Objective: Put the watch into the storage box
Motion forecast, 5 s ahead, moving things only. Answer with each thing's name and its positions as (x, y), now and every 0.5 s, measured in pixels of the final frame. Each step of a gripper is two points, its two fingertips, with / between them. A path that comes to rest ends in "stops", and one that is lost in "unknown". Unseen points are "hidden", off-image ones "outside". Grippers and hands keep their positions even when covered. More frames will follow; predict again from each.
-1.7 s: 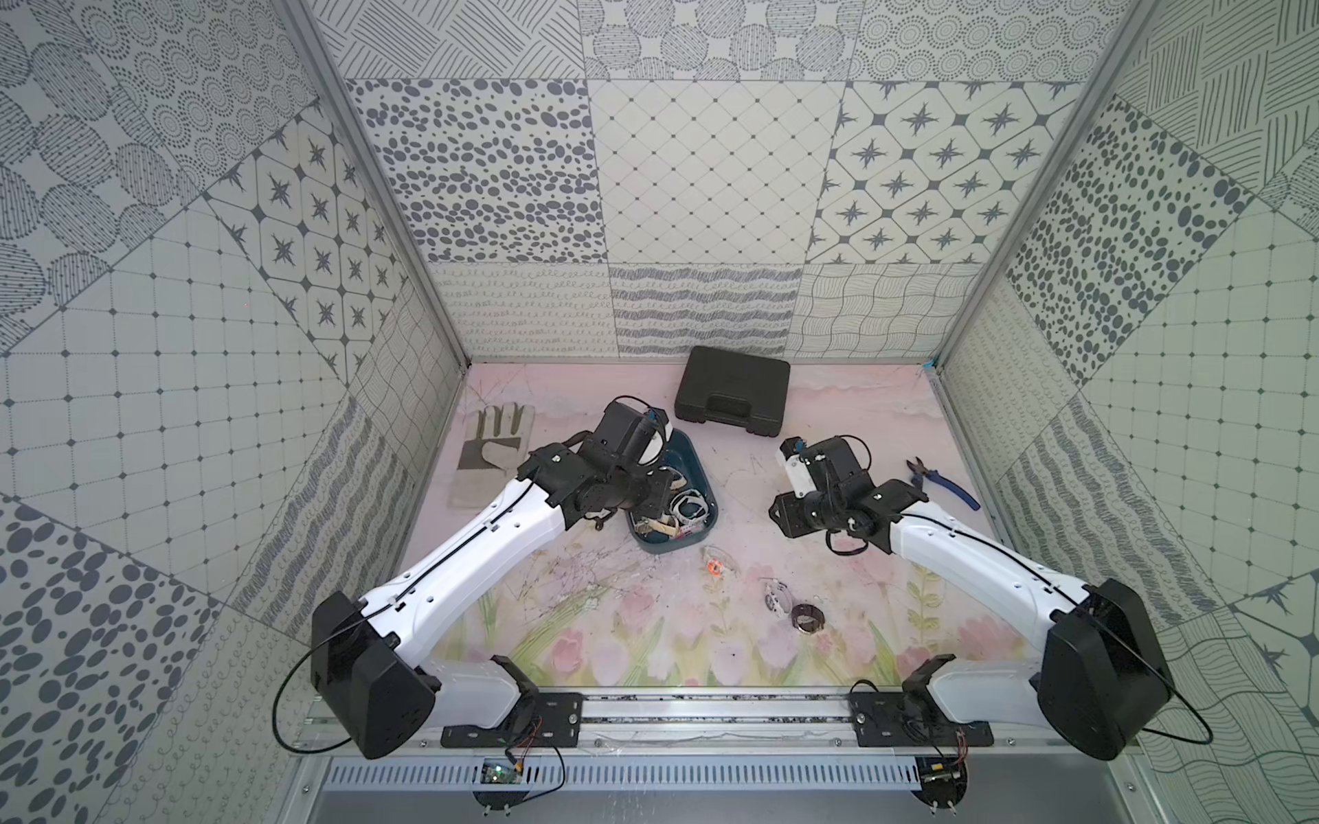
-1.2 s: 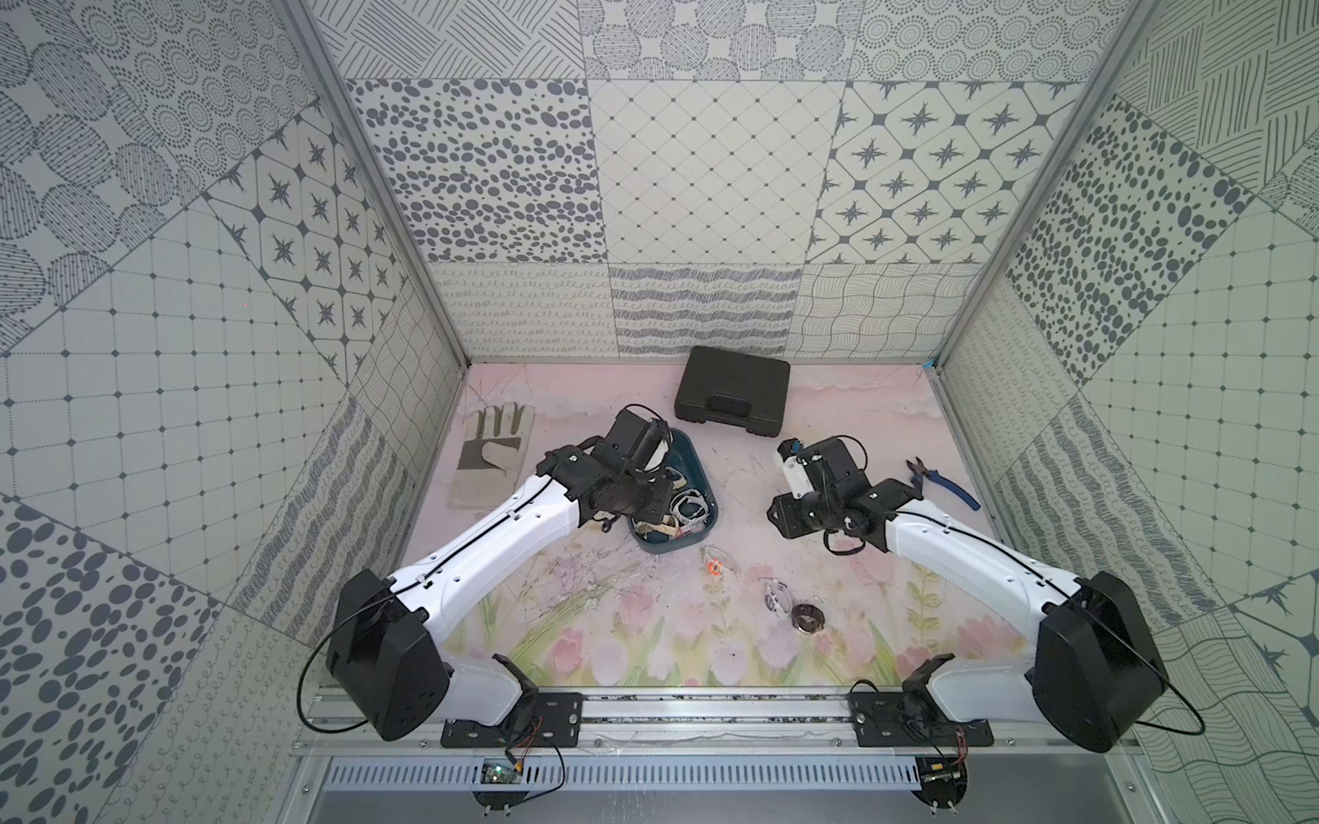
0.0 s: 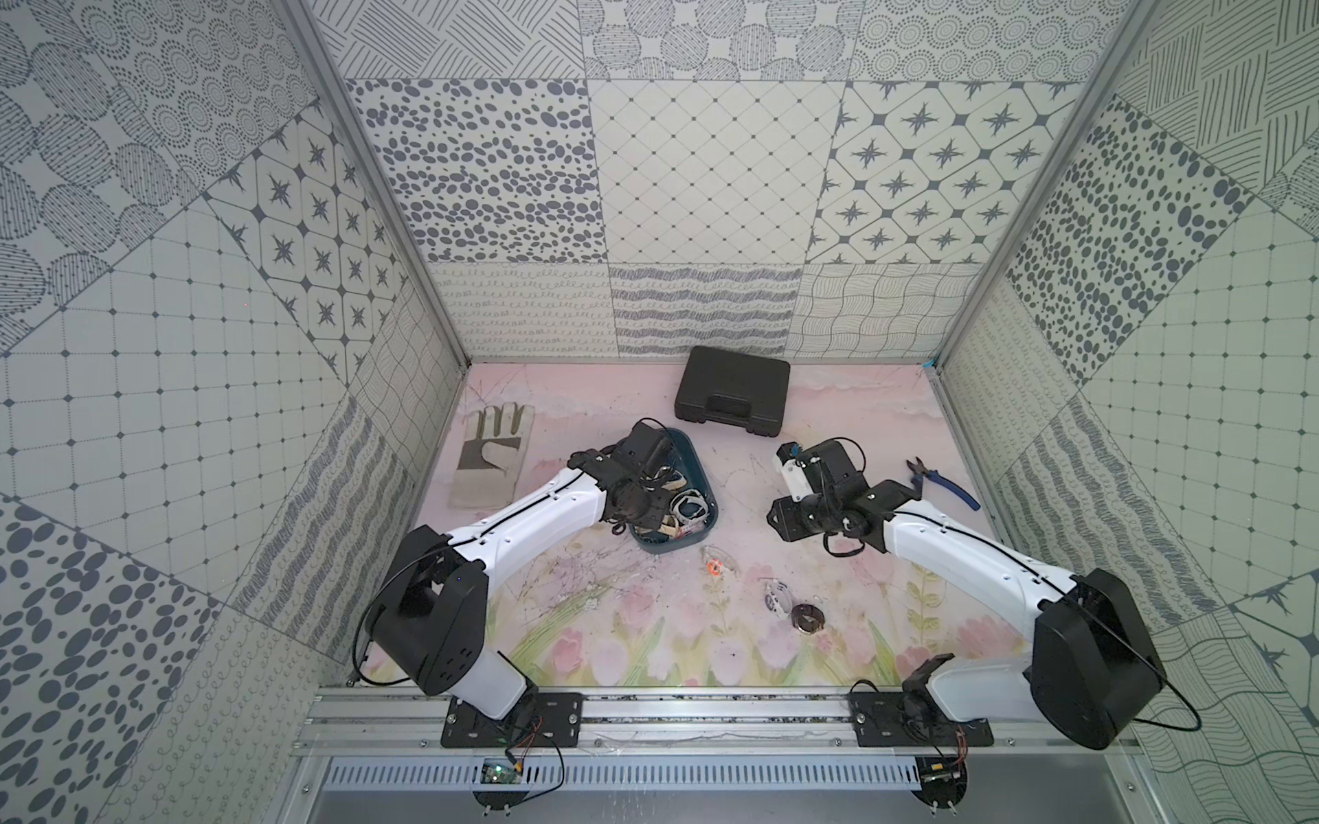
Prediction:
robot's left gripper: (642, 509)/(652, 512) (639, 492)/(655, 495) (649, 514)/(665, 520) (645, 535)/(660, 540) (641, 542)/(656, 547) stops
robot's right gripper: (769, 519)/(785, 515) (771, 519)/(787, 515) (777, 554)/(795, 549) (781, 579)/(799, 575) (757, 570)/(773, 564) (764, 593)/(779, 586) (771, 609)/(786, 601) (772, 617)/(787, 609) (747, 610)/(762, 602) (742, 598)/(757, 590) (753, 606)/(768, 597)

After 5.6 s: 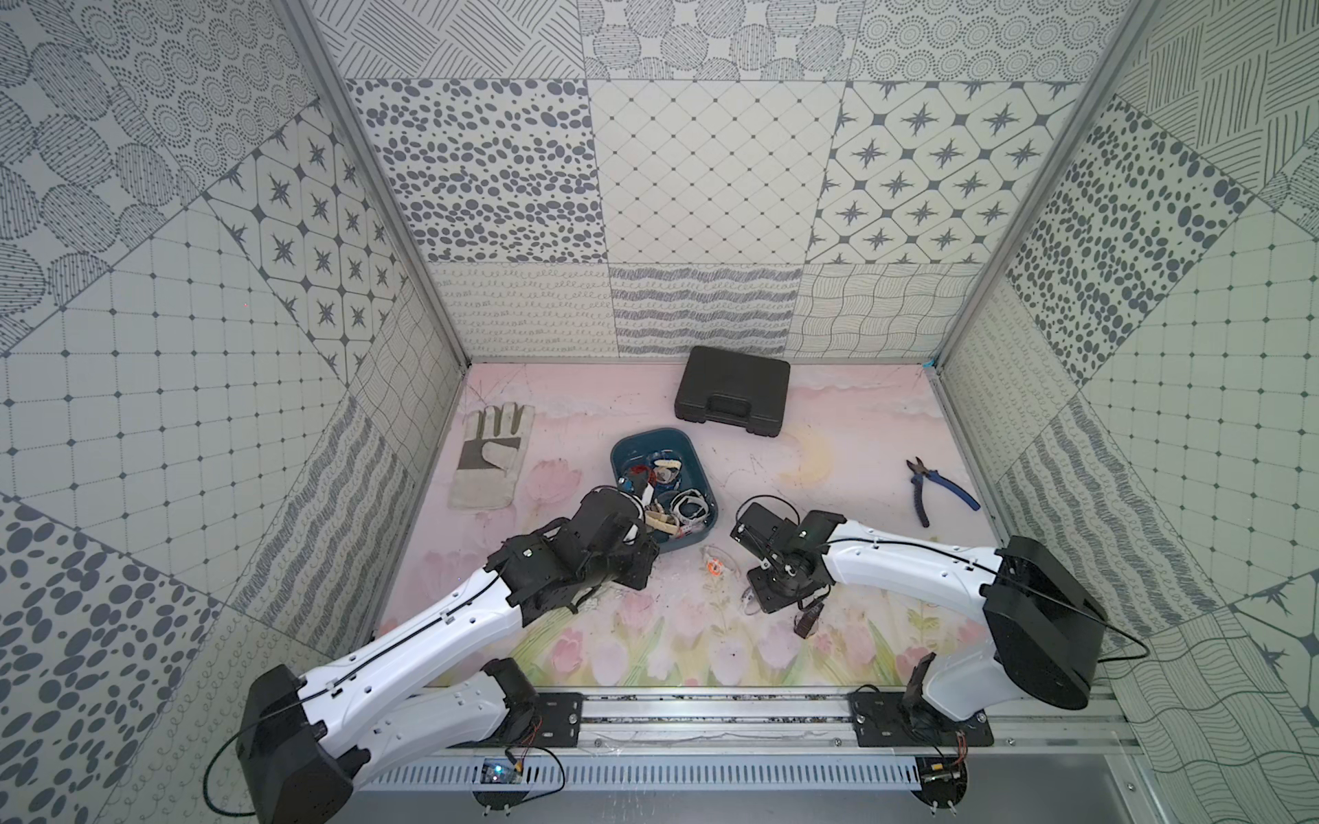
white patterned watch: (756, 597) (741, 577) (709, 532) (677, 488) (671, 475) stops
robot's right gripper: (764, 598)/(781, 591) (764, 596)/(774, 592) (767, 571)/(767, 571) (699, 480)/(699, 480) (676, 465)/(676, 465) (691, 471)/(691, 471) (685, 483)/(694, 478) (687, 479)/(695, 475) (689, 474)/(689, 474) (689, 473)/(689, 473) (672, 471)/(672, 471)

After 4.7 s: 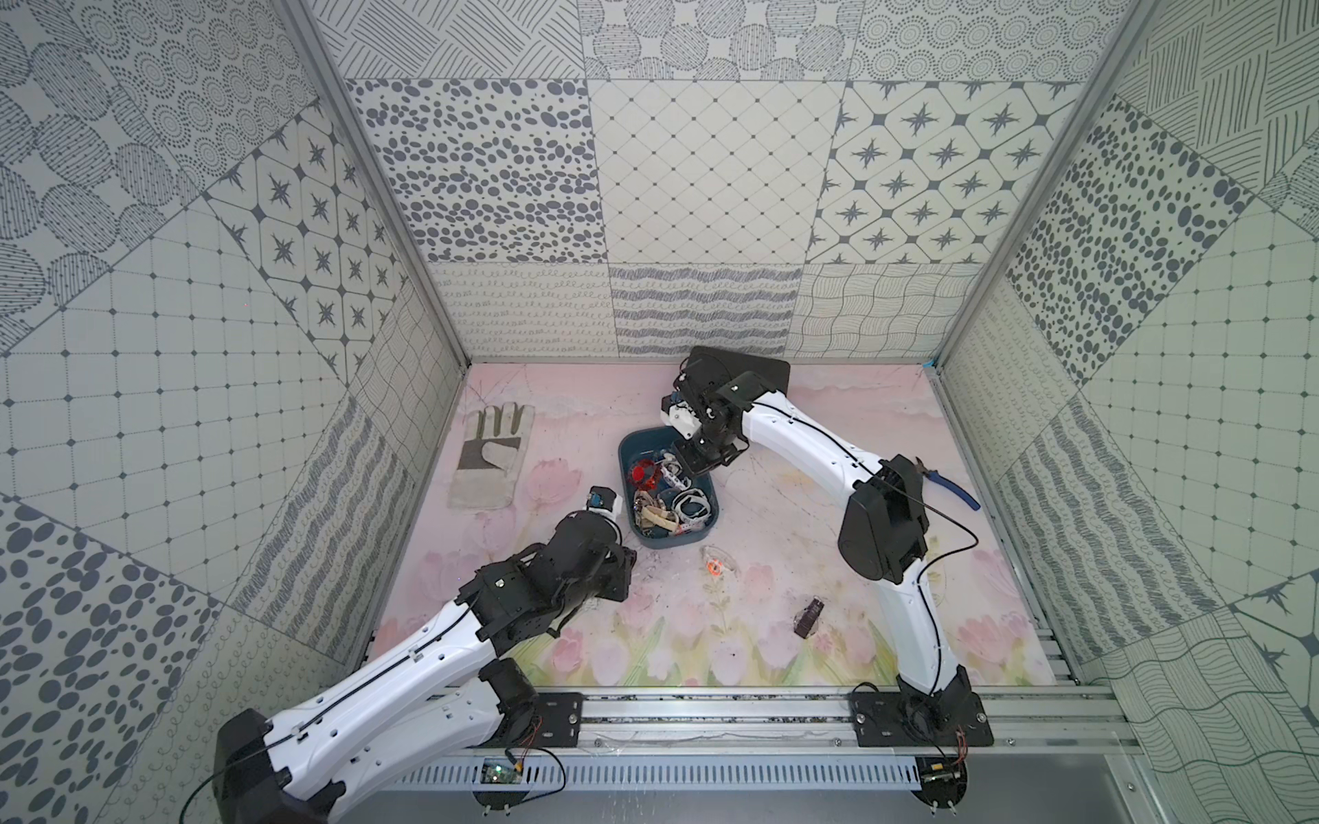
robot's left gripper: (619, 553)/(635, 556) (619, 553)/(635, 556) (619, 553)/(635, 556) (619, 553)/(635, 556) (631, 559)/(653, 564) (672, 566)/(691, 575) (678, 567)/(697, 576) (675, 572)/(694, 581) stops
robot's right gripper: (684, 473)/(684, 473) (674, 479)/(674, 479) (680, 487)/(683, 486) (676, 484)/(686, 478) (724, 488)/(737, 484) (783, 541)/(798, 539) (801, 589)/(817, 588) (806, 603)/(826, 601) (804, 609)/(824, 605) (809, 614)/(818, 612) (812, 608)/(812, 608)

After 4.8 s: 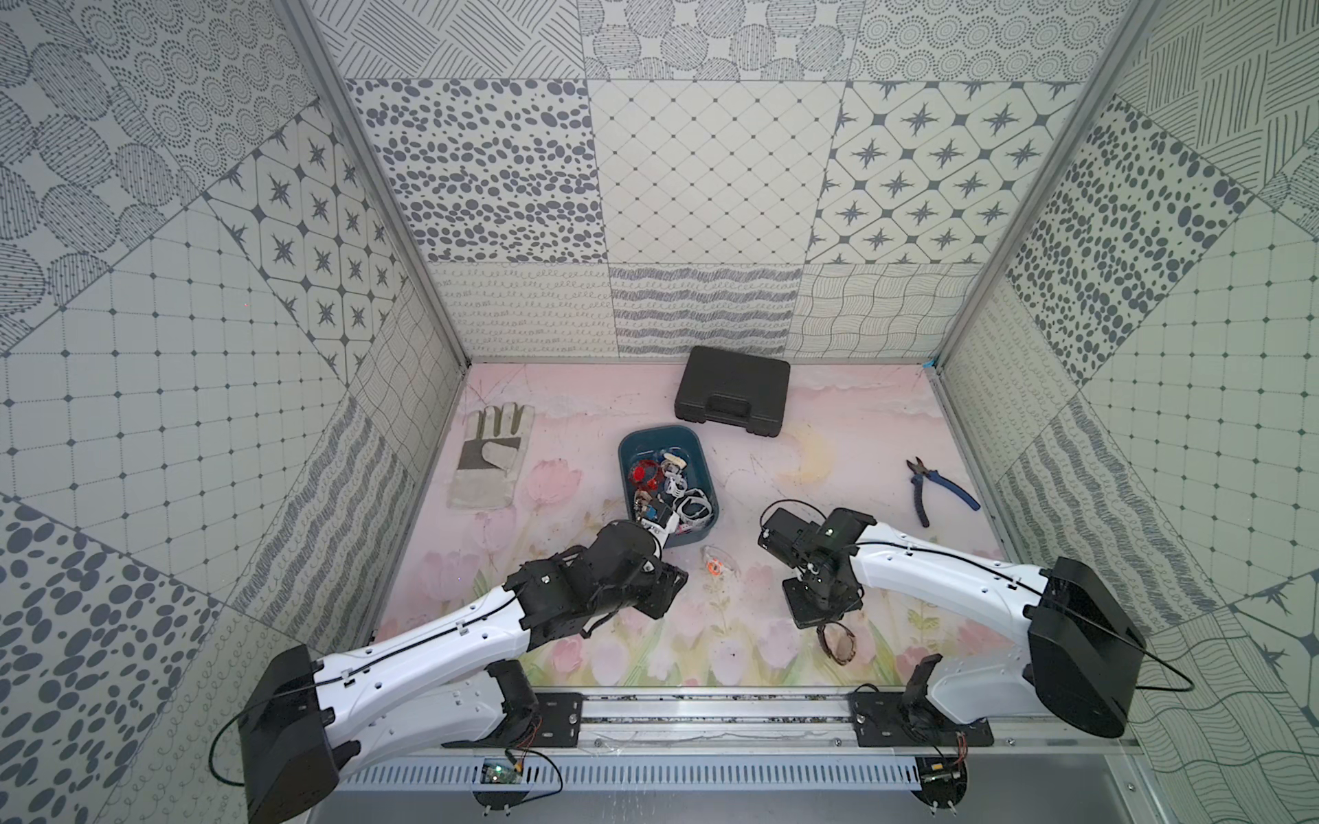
dark brown watch: (835, 641) (810, 601) (770, 531) (719, 477) (690, 475) (690, 494) stops
robot's left gripper: (667, 568)/(686, 578) (666, 568)/(685, 577) (651, 562)/(670, 570) (605, 551)/(627, 555) (592, 555)/(614, 557) stops
robot's right gripper: (815, 617)/(815, 617) (791, 580)/(791, 580) (773, 515)/(773, 515) (684, 430)/(684, 430) (675, 455)/(675, 455) (680, 478)/(680, 478) (680, 481)/(680, 481) (663, 504)/(663, 503) (653, 510)/(665, 499) (676, 478)/(688, 471) (681, 505)/(692, 500)

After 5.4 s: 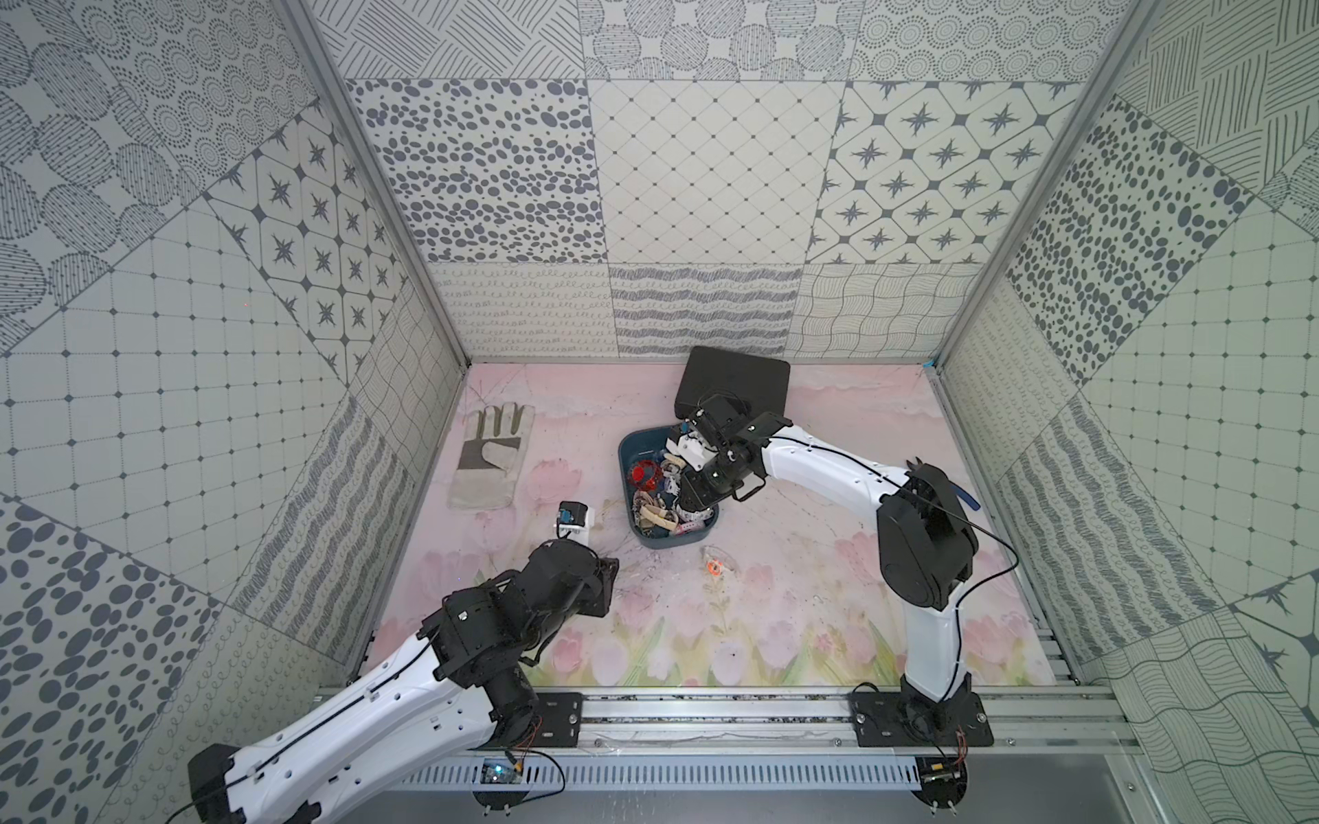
robot's left gripper: (595, 561)/(617, 564) (596, 561)/(618, 563) (598, 562)/(620, 564) (602, 564)/(624, 566) (604, 566)/(625, 569) (604, 565)/(625, 568) (604, 565)/(626, 569) (642, 571)/(666, 578) (729, 577)/(750, 596) (741, 558)/(758, 576) (728, 558)/(743, 576)
robot's right gripper: (680, 507)/(691, 501) (678, 501)/(679, 500) (671, 491)/(671, 491) (674, 510)/(675, 509) (680, 516)/(681, 515) (676, 523)/(685, 513) (672, 517)/(685, 503) (744, 491)/(761, 483) (791, 513)/(809, 514) stops

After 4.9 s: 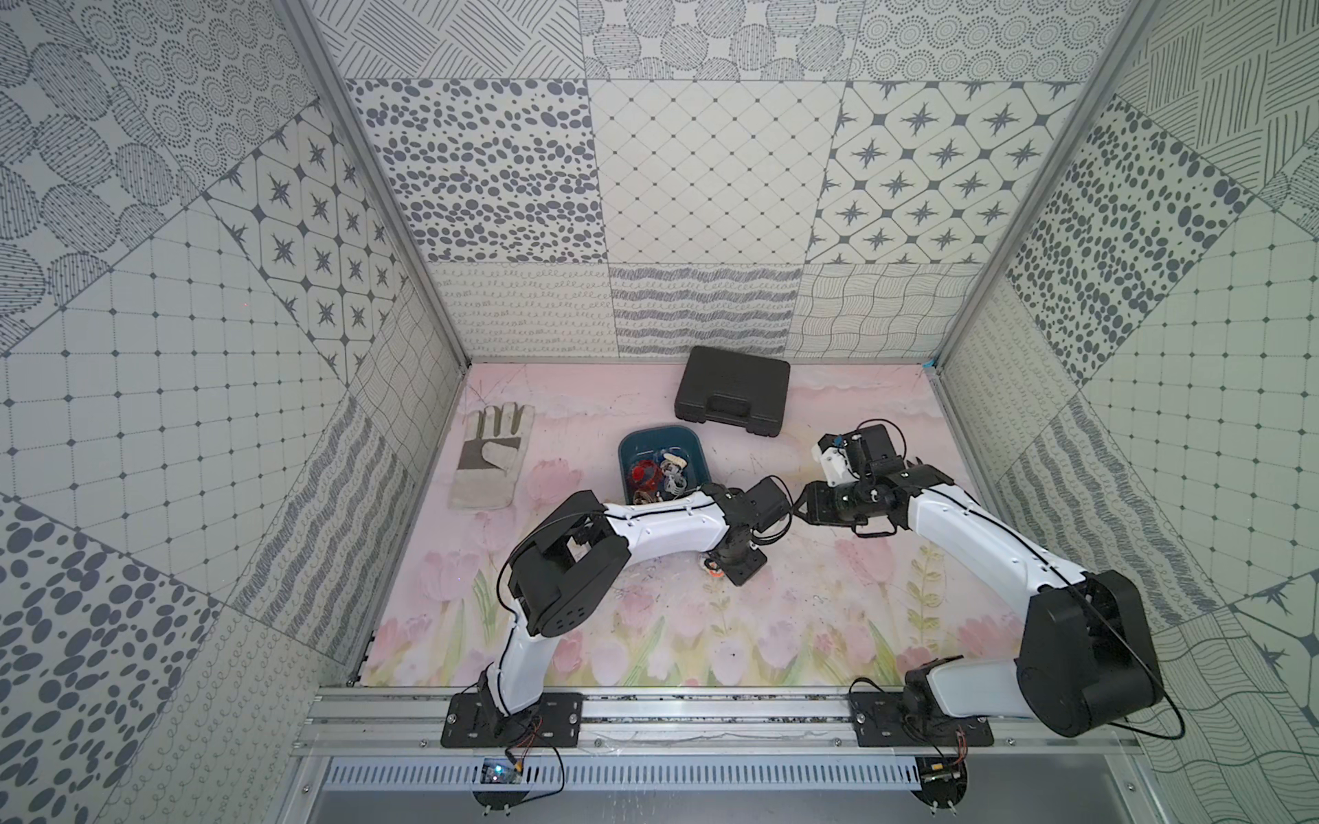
orange and white watch: (713, 564) hidden hidden hidden hidden hidden (633, 449) (634, 450) (642, 459) stops
robot's left gripper: (731, 558)/(747, 575) (721, 558)/(737, 576) (722, 563)/(735, 576) (730, 572)/(734, 576) (738, 562)/(742, 566) (697, 486)/(702, 489) (643, 435)/(648, 436) (642, 436)/(647, 437) (653, 442)/(658, 444) (651, 453)/(656, 455) (647, 451)/(666, 457)

